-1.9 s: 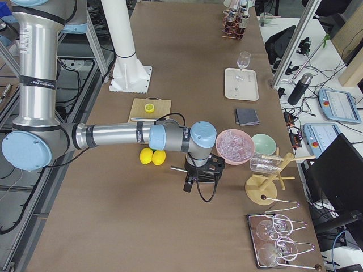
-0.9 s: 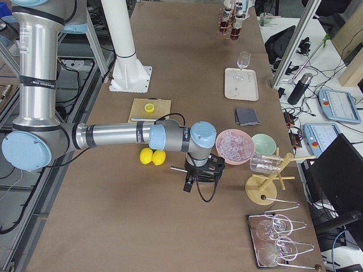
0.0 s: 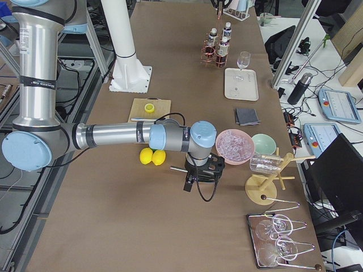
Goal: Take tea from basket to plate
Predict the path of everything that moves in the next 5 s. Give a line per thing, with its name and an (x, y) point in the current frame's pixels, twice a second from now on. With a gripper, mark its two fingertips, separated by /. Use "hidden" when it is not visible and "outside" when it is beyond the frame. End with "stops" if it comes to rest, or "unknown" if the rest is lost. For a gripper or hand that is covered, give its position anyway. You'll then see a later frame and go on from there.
copper wire bottle basket: (215, 49) (207, 57) (198, 65) (191, 73) stops
tea bottle with white cap: (222, 52) (214, 61) (205, 70) (197, 78) stops
tea bottle with white cap: (210, 43) (202, 51) (193, 59) (185, 67) stops
tea bottle with white cap: (225, 37) (217, 45) (209, 53) (201, 61) hidden hidden hidden (201, 61) stops
robot's left gripper: (221, 17)/(217, 16) (210, 28)/(207, 28) (200, 38)/(197, 37) (196, 42)/(193, 42) stops
robot's right gripper: (193, 170)/(188, 188) (202, 161)/(200, 178) (208, 156)/(209, 173) (217, 126)/(220, 142) (221, 89)/(228, 103) (216, 71)/(225, 83) (207, 62)/(216, 72) (197, 58)/(205, 68) (192, 62)/(200, 71) (193, 63)/(201, 72) (197, 62)/(204, 69)

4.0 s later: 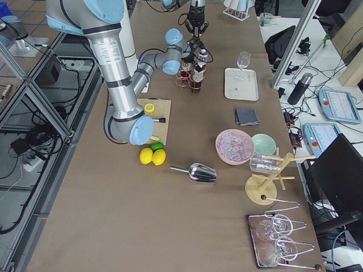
tea bottle with white cap: (197, 78) (197, 78) (198, 78) (198, 77) (200, 74) (201, 68) (205, 67) (213, 74) (223, 80) (240, 86) (251, 88)
robot's right gripper: (192, 62)/(200, 71) (193, 63)/(201, 72) (197, 62)/(204, 69) (199, 64)/(203, 68) (202, 60)/(205, 63) (205, 51)/(208, 54) (208, 49)/(211, 52) (215, 50)/(218, 53) (228, 64)/(231, 67) (245, 72)/(248, 75) (260, 73)/(263, 77)

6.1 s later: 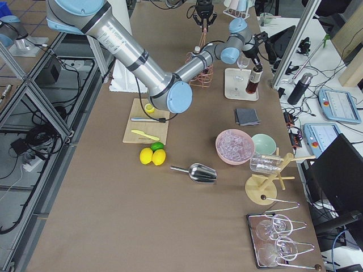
copper wire bottle basket: (199, 68) (215, 53) (220, 38) (224, 31) (228, 25) (231, 19) (232, 19) (233, 21) (233, 22) stops
tea bottle with white cap: (195, 61) (209, 47) (216, 32) (219, 24) (223, 19) (226, 13) (227, 14) (229, 17) (229, 18) stops
tea bottle with white cap: hidden (223, 40) (228, 27) (232, 21) (235, 16) (238, 11) (239, 12) (240, 15) (239, 17) stops
robot's left gripper: (207, 33)/(203, 33) (220, 18)/(216, 18) (228, 3)/(225, 3) outside outside outside outside outside outside stops
robot's right gripper: (259, 65)/(260, 69) (255, 65)/(257, 69) (251, 67)/(253, 71) (250, 66)/(253, 72) (252, 59)/(256, 68) (250, 69)/(252, 79) (233, 112)/(234, 123) (215, 138)/(213, 153) (202, 150)/(197, 168) (197, 160)/(192, 179) (196, 168)/(189, 187)

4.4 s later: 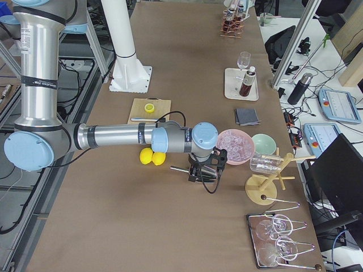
robot's right gripper: (197, 158)/(192, 177) (196, 167)/(189, 187) (197, 162)/(189, 179) (197, 160)/(189, 177) (184, 162)/(177, 180) (183, 164)/(175, 181) stops

